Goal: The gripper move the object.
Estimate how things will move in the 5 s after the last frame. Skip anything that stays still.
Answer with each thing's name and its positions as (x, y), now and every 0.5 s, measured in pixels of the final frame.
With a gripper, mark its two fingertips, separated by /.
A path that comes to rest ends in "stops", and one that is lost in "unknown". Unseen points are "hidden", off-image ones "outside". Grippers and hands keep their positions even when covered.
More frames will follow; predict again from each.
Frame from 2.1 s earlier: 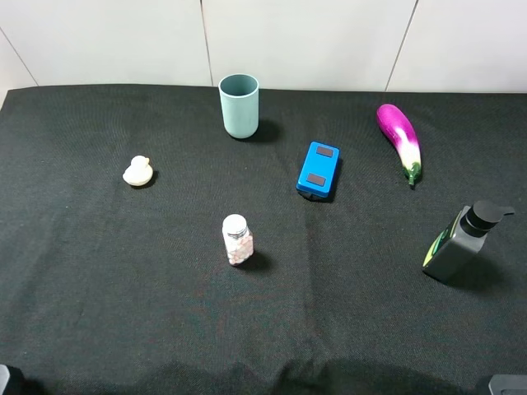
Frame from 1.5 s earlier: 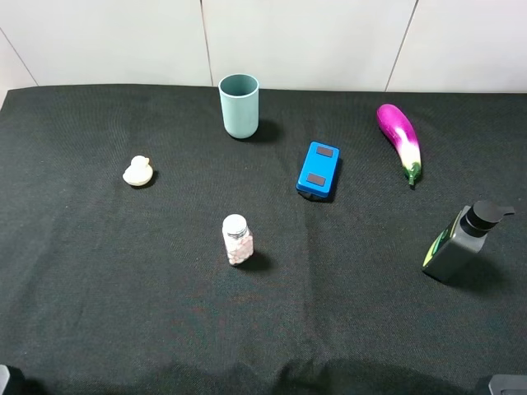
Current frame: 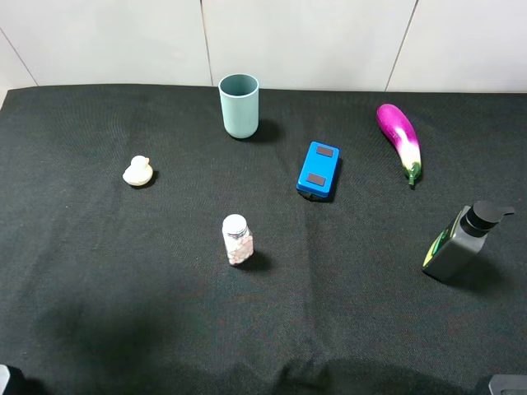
black robot gripper: outside (16, 177)/(17, 173) (54, 163)/(55, 159) (91, 169)/(93, 165) (127, 176)/(129, 171) (144, 188)/(143, 178) (151, 194)/(148, 173) (149, 189)/(146, 173) (146, 185)/(144, 173) stops

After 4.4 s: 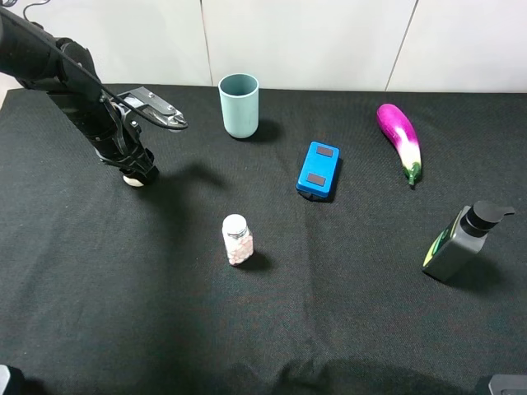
white toy duck: (138, 172) (138, 172) (133, 163) (119, 158) (107, 146) (111, 130) (150, 119) (187, 124) (221, 149) (251, 183) (275, 218)
black robot gripper: (146, 184)/(144, 173) (146, 184)/(144, 172) (142, 175)/(140, 164) (131, 171)/(129, 159) (120, 160)/(118, 147) (125, 146)/(122, 132) (165, 137)/(161, 122) (201, 142)/(197, 127) (236, 167)/(230, 152) (266, 203)/(258, 186) (290, 238)/(281, 221)

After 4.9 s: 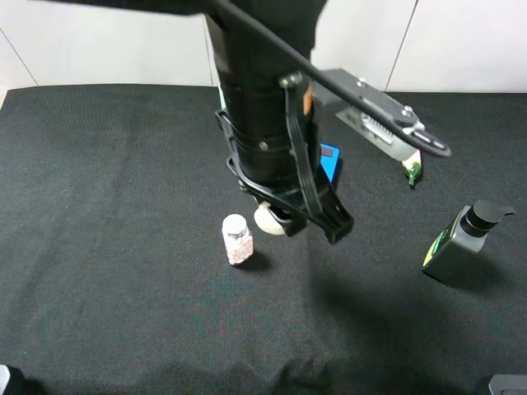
white toy duck: (275, 216) (277, 230) (284, 240) (288, 247) (283, 253) (278, 260) (276, 263) (276, 271) stops
black robot gripper: (290, 235)/(281, 219) (290, 249)/(282, 232) (294, 259)/(288, 241) (296, 265)/(291, 247) (291, 270)/(285, 252) (285, 275)/(279, 258) (283, 278)/(276, 259) (286, 289)/(271, 249) (287, 290)/(270, 248) (297, 280)/(282, 236) (311, 259)/(295, 213)

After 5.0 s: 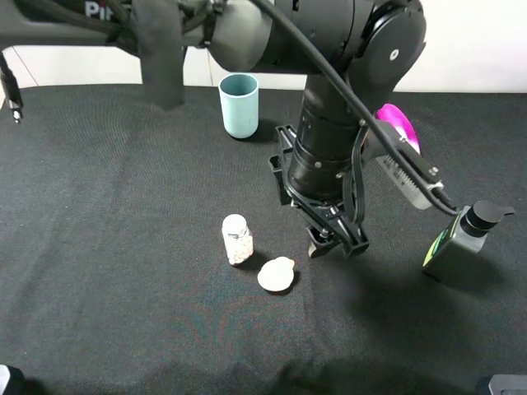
black robot gripper: (312, 257)/(296, 211) (328, 233)/(308, 183) (335, 201)/(313, 149) (310, 166)/(295, 134) (254, 164)/(251, 155) (171, 184)/(174, 175) (100, 211)/(105, 202) outside outside outside outside

